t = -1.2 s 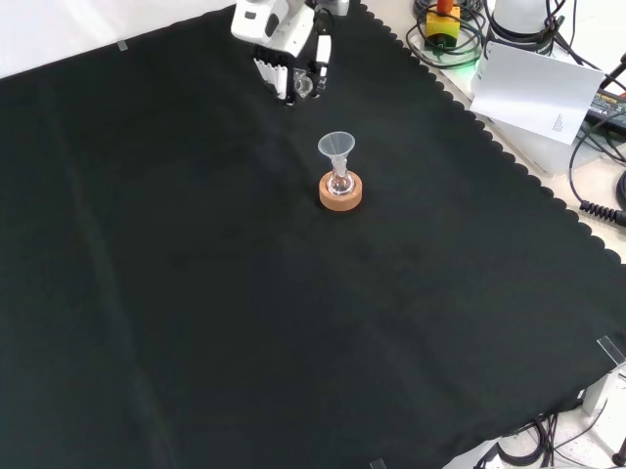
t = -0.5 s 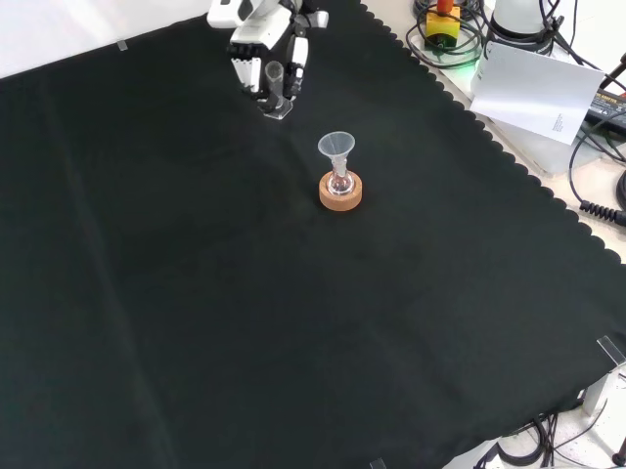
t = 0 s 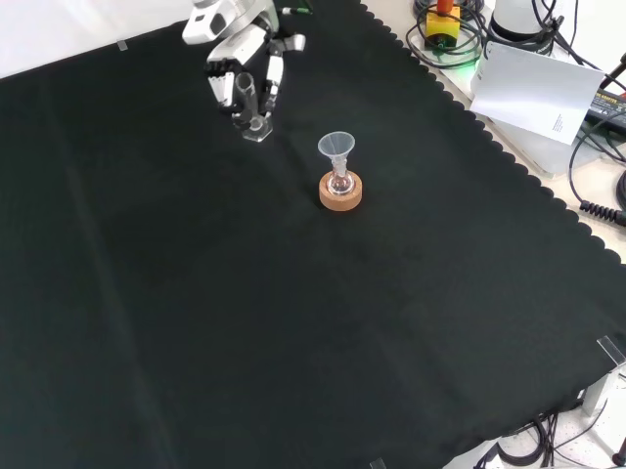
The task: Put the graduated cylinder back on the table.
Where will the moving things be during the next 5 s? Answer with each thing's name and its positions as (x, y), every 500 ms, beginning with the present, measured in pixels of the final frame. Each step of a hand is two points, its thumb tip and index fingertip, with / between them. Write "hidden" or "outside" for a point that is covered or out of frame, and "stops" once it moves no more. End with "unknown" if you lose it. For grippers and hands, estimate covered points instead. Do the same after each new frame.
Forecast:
clear glass graduated cylinder: (251, 107) (228, 129) (212, 139) (204, 141) (201, 144) (204, 147) stops
white five-fingered robot hand: (266, 117)/(242, 123) (242, 139)/(218, 143) (224, 150)/(202, 153) (216, 152)/(194, 157) (213, 155)/(191, 160) (217, 157)/(194, 162) (221, 157)/(195, 162) (227, 154)/(182, 156) (228, 142)/(162, 138) (227, 116)/(155, 106) (229, 87)/(155, 70)

